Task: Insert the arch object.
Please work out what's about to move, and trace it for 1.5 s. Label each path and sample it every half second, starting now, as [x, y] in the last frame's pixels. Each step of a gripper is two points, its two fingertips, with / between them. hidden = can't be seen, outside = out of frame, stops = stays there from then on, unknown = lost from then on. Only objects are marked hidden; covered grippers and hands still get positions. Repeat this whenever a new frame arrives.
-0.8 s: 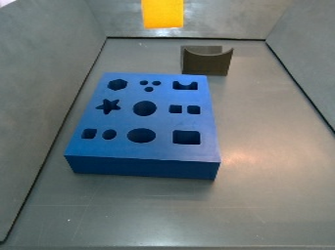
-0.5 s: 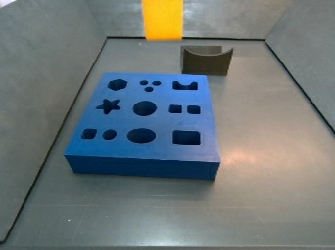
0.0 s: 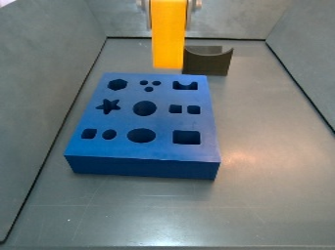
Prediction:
yellow arch block: [169, 33] [169, 59] [180, 65] [190, 71]
robot gripper: [150, 29]/[187, 30] [153, 56]/[186, 58] [164, 64]/[196, 66] [175, 72]/[206, 73]

